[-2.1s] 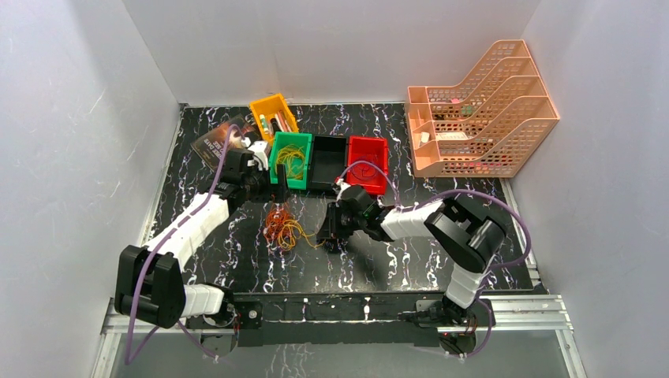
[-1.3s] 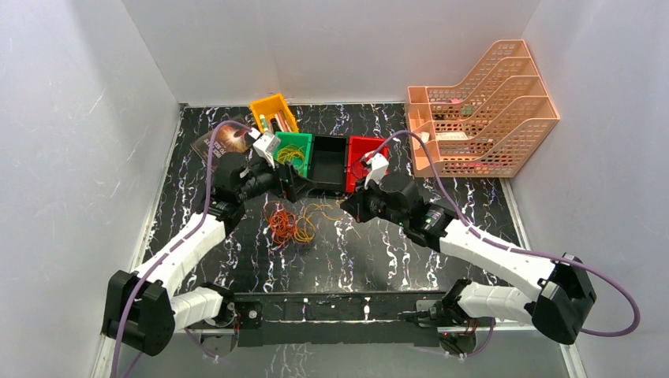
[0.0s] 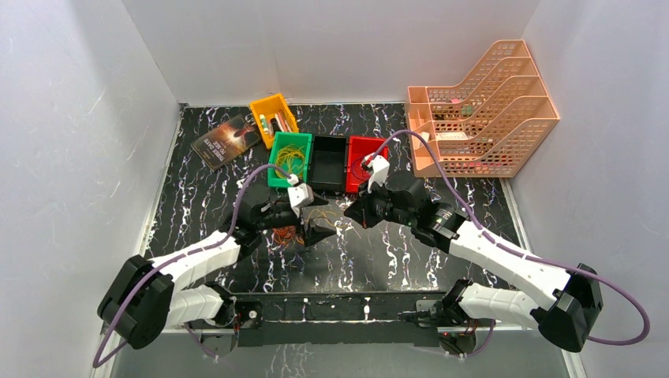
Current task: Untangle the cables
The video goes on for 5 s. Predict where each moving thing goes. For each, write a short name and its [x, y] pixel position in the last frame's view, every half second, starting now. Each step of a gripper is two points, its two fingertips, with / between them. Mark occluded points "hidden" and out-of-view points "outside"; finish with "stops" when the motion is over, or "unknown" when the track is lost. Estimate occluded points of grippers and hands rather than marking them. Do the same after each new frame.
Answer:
yellow cable: [316, 223] [316, 227] [324, 223] [343, 206] [366, 188] [417, 186] [429, 190] [420, 192] [402, 191] [397, 187] [379, 189]
orange cable: [285, 232] [285, 233] [293, 235] hidden [300, 239] [300, 239] [300, 239] stops
purple cable: hidden hidden hidden hidden [346, 205] [408, 201] [426, 203] [416, 207] [397, 207] [393, 208] [379, 212]
robot's left gripper: [329, 203]/[337, 232] [341, 205]/[345, 234] [340, 215]/[345, 233] [326, 228]/[333, 242] [324, 227]/[331, 240] [323, 227]/[331, 240] [322, 226]/[331, 240] [322, 213]/[336, 235] [319, 204]/[336, 227] [303, 187]/[326, 205] [284, 178]/[312, 189]
robot's right gripper: [345, 211]/[345, 211] [345, 212]/[345, 212] [350, 200]/[350, 200] [366, 183]/[366, 183] [391, 160]/[391, 160] [423, 141]/[423, 141] [444, 133]/[444, 133] [445, 137]/[445, 137] [446, 137]/[446, 137] [442, 138]/[442, 138] [405, 139]/[405, 139]

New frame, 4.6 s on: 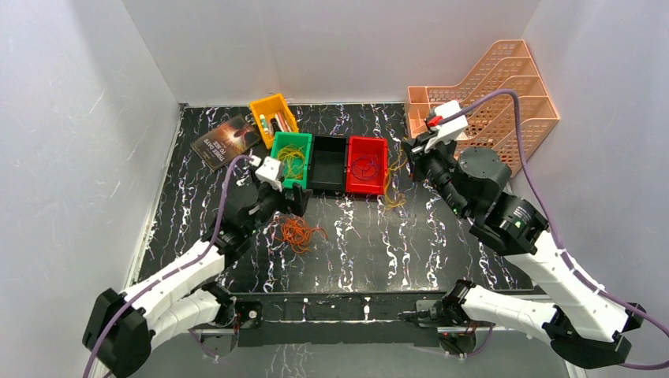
yellow cable: [395, 185] [375, 191] [351, 193] [349, 197] [356, 193] [363, 181] [369, 148] [349, 148] [330, 149] [289, 150] [289, 154]
purple cable: [391, 207] [376, 214] [351, 215] [348, 220] [349, 225] [348, 230] [347, 239] stops
robot's left gripper: [285, 178]/[312, 190] [314, 171]/[333, 198] [350, 172]/[361, 205] [356, 177]/[363, 187] [349, 198]/[352, 203] [342, 220]/[345, 224] [337, 230]/[340, 233] [310, 214]/[328, 226] [274, 200]/[304, 202] [261, 226]/[291, 222] [258, 233]/[289, 228]
robot's right gripper: [404, 140]/[404, 140] [378, 143]/[378, 143] [357, 153]/[357, 153] [352, 158]/[352, 158] [364, 149]/[364, 149] [385, 131]/[385, 131] [427, 104]/[427, 104] [370, 100]/[370, 100] [323, 103]/[323, 103] [297, 88]/[297, 88] [293, 102]/[293, 102]

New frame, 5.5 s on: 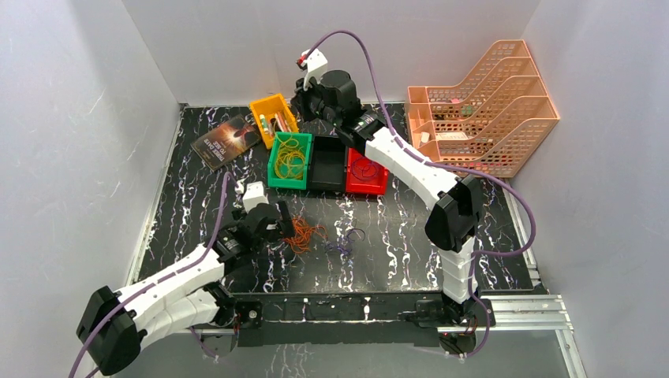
robot's left gripper: [260, 226]/[290, 221] [237, 204]/[268, 194] [227, 202]/[258, 192] [226, 203]/[258, 192] [223, 207]/[255, 196] [224, 207]/[256, 196] [231, 207]/[262, 197] [236, 207]/[267, 198] stops
robot's right gripper: [293, 100]/[293, 100] [299, 124]/[299, 124] [298, 155]/[298, 155] [296, 157]/[296, 157] [289, 168]/[291, 166] [286, 156]/[297, 147] [298, 164]/[310, 153] [304, 154]/[312, 148] [304, 155]/[304, 155] [292, 159]/[292, 159] [295, 164]/[296, 162]

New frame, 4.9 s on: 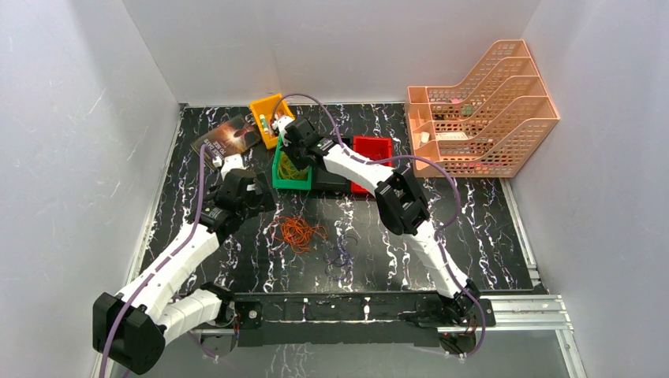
purple cable: [341, 253] [341, 253] [341, 253] [341, 253] [340, 254] [340, 256] [340, 251] [344, 235] [352, 210] [349, 206] [345, 205]
robot's left gripper: [237, 208]/[268, 199] [239, 207]/[270, 199] [240, 208]/[271, 199] [259, 201]/[289, 197] [274, 204]/[303, 203] [274, 204]/[303, 202] [275, 202]/[304, 202] [285, 185]/[312, 189] [309, 174]/[330, 188] [326, 178]/[340, 193] [338, 181]/[341, 184]
robot's right gripper: [295, 163]/[295, 163] [292, 164]/[301, 157] [299, 162]/[312, 150] [336, 184]/[351, 179] [339, 234]/[353, 232] [336, 238]/[346, 237] [337, 236]/[337, 236] [342, 199]/[342, 199] [346, 182]/[346, 182] [339, 179]/[339, 179] [337, 178]/[337, 178]

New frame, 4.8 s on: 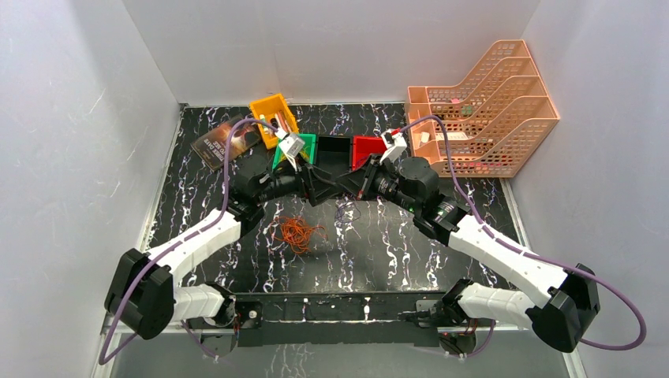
purple cable: [346, 206] [344, 203] [344, 201] [344, 201] [339, 204] [339, 195] [350, 184] [360, 179] [368, 170] [364, 169] [371, 163]
robot's left gripper: [333, 177]/[342, 188] [340, 182]/[341, 183] [341, 181]/[341, 181] [341, 182]/[341, 183] [338, 176]/[348, 186] [348, 185]/[353, 190] [349, 215]/[351, 216] [345, 220]/[348, 222] [325, 207]/[337, 211] [309, 206]/[325, 210] [306, 206]/[323, 210]
robot's right gripper: [338, 178]/[338, 178] [338, 177]/[340, 177] [335, 171]/[346, 171] [335, 172]/[336, 172] [334, 171]/[334, 171] [333, 165]/[333, 165] [347, 138]/[347, 138] [383, 111]/[383, 111] [367, 107]/[367, 107] [373, 76]/[373, 76] [379, 59]/[379, 59]

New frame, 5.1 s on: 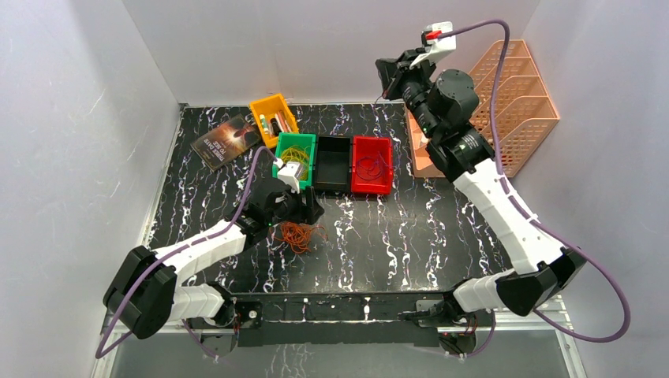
robot's left gripper: [306, 206]/[323, 210] [306, 206]/[323, 210] [304, 207]/[322, 211] [293, 207]/[314, 209] [289, 207]/[311, 208] stops
robot's right gripper: [380, 60]/[380, 60] [386, 71]/[386, 71] [379, 116]/[379, 116] [374, 150]/[374, 150] [367, 170]/[372, 169] [366, 145]/[383, 142] [379, 174]/[392, 171] [373, 182]/[382, 178] [373, 180]/[381, 174] [380, 183]/[386, 178] [384, 182]/[386, 181]

